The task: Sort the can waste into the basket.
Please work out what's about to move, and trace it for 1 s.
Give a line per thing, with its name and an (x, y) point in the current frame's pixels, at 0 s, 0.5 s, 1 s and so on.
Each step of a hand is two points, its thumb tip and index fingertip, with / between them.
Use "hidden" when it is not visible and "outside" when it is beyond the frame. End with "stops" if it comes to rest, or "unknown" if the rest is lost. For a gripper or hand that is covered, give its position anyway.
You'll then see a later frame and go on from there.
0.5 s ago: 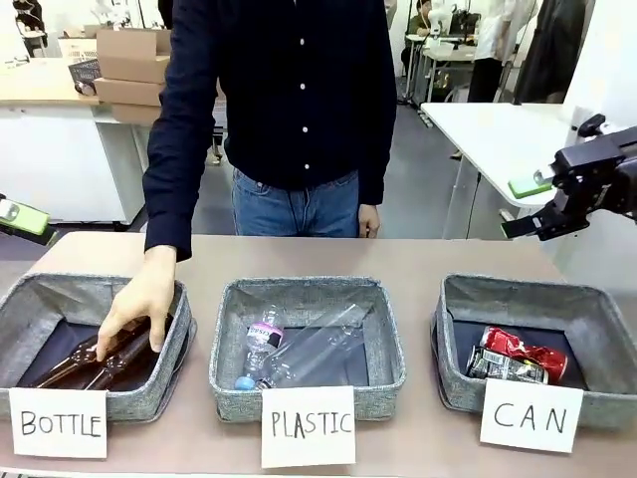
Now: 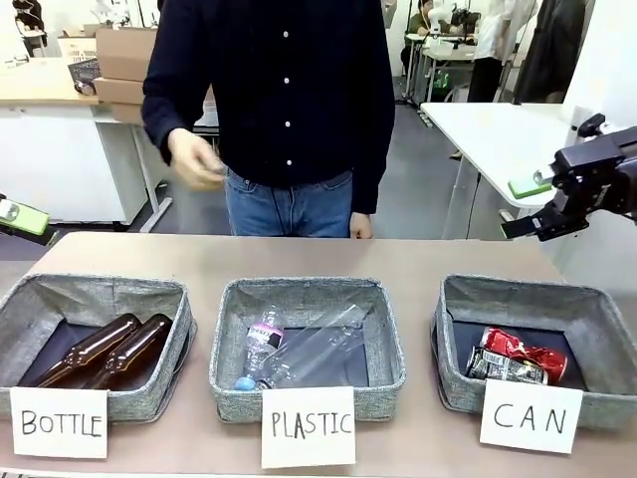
hand on the left: (221, 168)/(223, 180) (226, 238)/(221, 251) (234, 239)/(228, 252)
hand on the right: (353, 240)/(362, 245) (341, 238)/(350, 240) (343, 238)/(352, 240)

